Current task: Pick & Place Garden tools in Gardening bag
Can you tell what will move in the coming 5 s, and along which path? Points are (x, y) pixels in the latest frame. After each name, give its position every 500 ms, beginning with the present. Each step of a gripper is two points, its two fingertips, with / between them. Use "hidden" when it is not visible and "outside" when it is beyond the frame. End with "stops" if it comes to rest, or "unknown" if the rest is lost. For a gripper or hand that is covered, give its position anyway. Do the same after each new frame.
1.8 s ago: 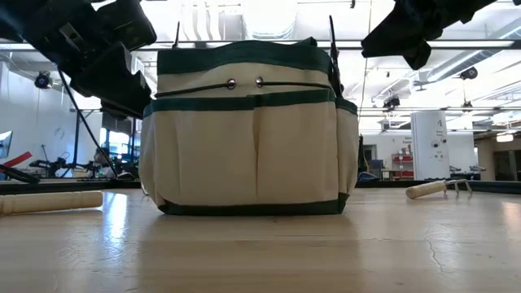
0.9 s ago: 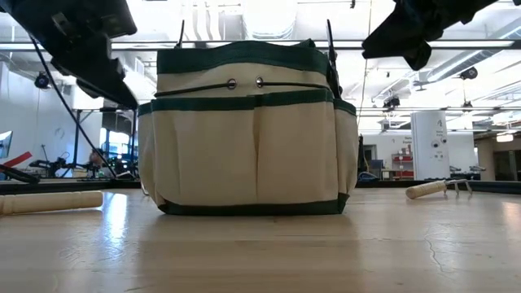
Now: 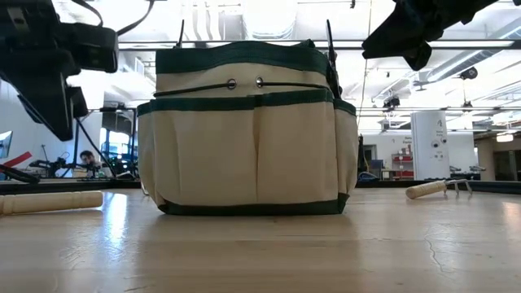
wooden-handled trowel: (7, 204) (7, 204) (6, 204) (6, 204) (6, 204) (7, 203) (11, 176) (21, 104) (59, 28) (119, 2) (187, 2)
robot's left gripper: (69, 139)/(65, 131) (72, 161)/(66, 152) (77, 181)/(69, 173) (77, 208)/(71, 209) (71, 222)/(69, 223) (74, 215)/(72, 216) (92, 175)/(91, 173) (117, 88)/(116, 82) outside outside outside
robot's right gripper: (362, 49)/(363, 56) (362, 49)/(363, 56) (362, 49)/(363, 56) (362, 49)/(363, 56) (362, 50)/(363, 55) (362, 49)/(363, 56) (363, 50)/(363, 56) (363, 50)/(363, 56) (357, 46)/(359, 51) (358, 61)/(363, 64) (357, 58)/(362, 61)

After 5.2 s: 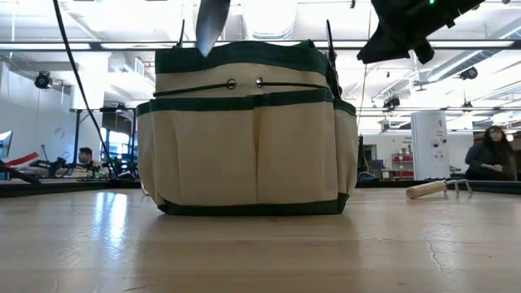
wooden-handled trowel: (216, 2) (233, 2) (238, 8) (240, 34) (231, 55) (228, 59) (221, 77) (215, 95) (220, 101) stops
robot's left gripper: outside outside outside outside (243, 6)/(252, 2) outside (229, 21)/(238, 17) (233, 40)/(241, 38) (248, 43)/(257, 44) (251, 49)/(262, 50) (252, 48)/(272, 49)

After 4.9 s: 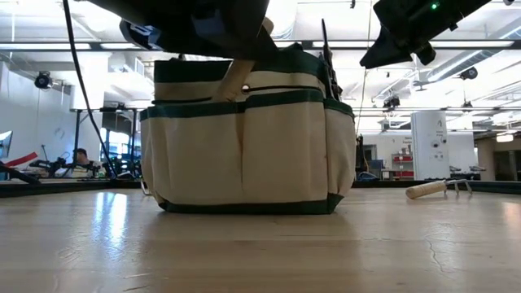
robot's left gripper: (254, 50)/(271, 51) (250, 30)/(270, 27) (191, 3)/outside (119, 45)/(122, 30) (112, 38)/(107, 20) (108, 41)/(103, 18) (108, 44)/(103, 22) (108, 47)/(102, 26) stops
robot's right gripper: (361, 65)/(364, 67) (360, 65)/(365, 68) (359, 65)/(362, 68) (358, 66)/(361, 69) (359, 70)/(360, 73) (374, 84)/(373, 87) (433, 106)/(428, 107) (434, 118)/(437, 120) (422, 127)/(433, 128) (417, 159)/(429, 161) (429, 168)/(449, 172)

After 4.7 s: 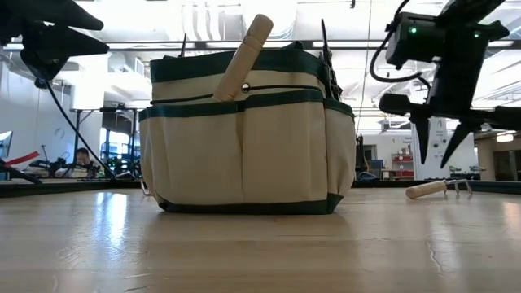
three-pronged hand rake: (439, 188) (439, 188) (440, 188) (443, 188) (433, 181) (403, 147) (375, 100) (364, 51) (357, 2) (326, 1) (296, 0)
robot's right gripper: (425, 163)/(440, 166) (428, 174)/(450, 179) (436, 195)/(455, 199) (444, 198)/(454, 200) (436, 192)/(442, 193) (395, 152)/(400, 153) (369, 106)/(374, 108) (354, 47)/(358, 49) (345, 2)/(349, 7) outside outside

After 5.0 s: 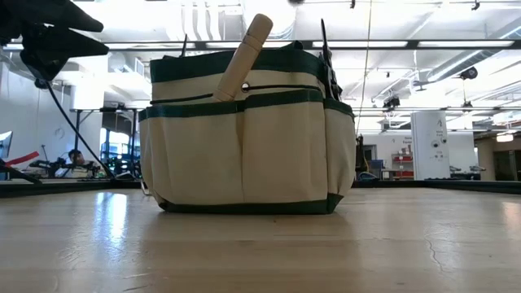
wooden-handled trowel: (221, 100) (221, 100) (221, 100) (221, 100) (221, 100) (221, 100) (221, 100) (220, 100) (219, 100) (215, 100) (209, 100)
three-pronged hand rake: (296, 0) (293, 1) (290, 3) (288, 5) (285, 22) (283, 42) (281, 54) (279, 61) (275, 63) (259, 65) (235, 67)
robot's right gripper: outside outside outside outside (276, 5)/(283, 8) (272, 28)/(279, 30) (270, 47)/(277, 48) (269, 52)/(276, 54) (266, 58)/(273, 59) (255, 64)/(275, 65) (250, 49)/(265, 51)

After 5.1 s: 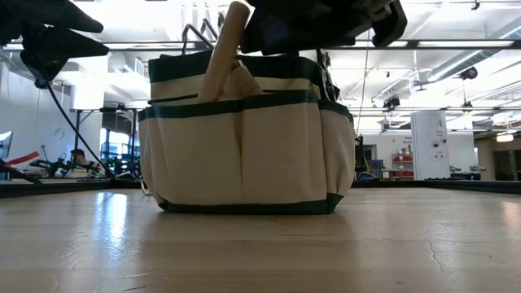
robot's left gripper: (108, 49)/(102, 28) (108, 49)/(102, 28) (108, 49)/(102, 29) (108, 50)/(102, 30) (108, 50)/(102, 30) (108, 50)/(102, 30) (107, 50)/(102, 30) (107, 50)/(102, 30) (113, 44)/(112, 23) (114, 41)/(114, 16) (135, 49)/(135, 31)
robot's right gripper: (249, 47)/(264, 49) (260, 16)/(273, 20) outside outside (366, 24)/(366, 24) (373, 37)/(373, 37) (312, 23)/(312, 23) (352, 16)/(352, 16) (404, 15)/(404, 15) (432, 35)/(432, 35) (446, 23)/(446, 23)

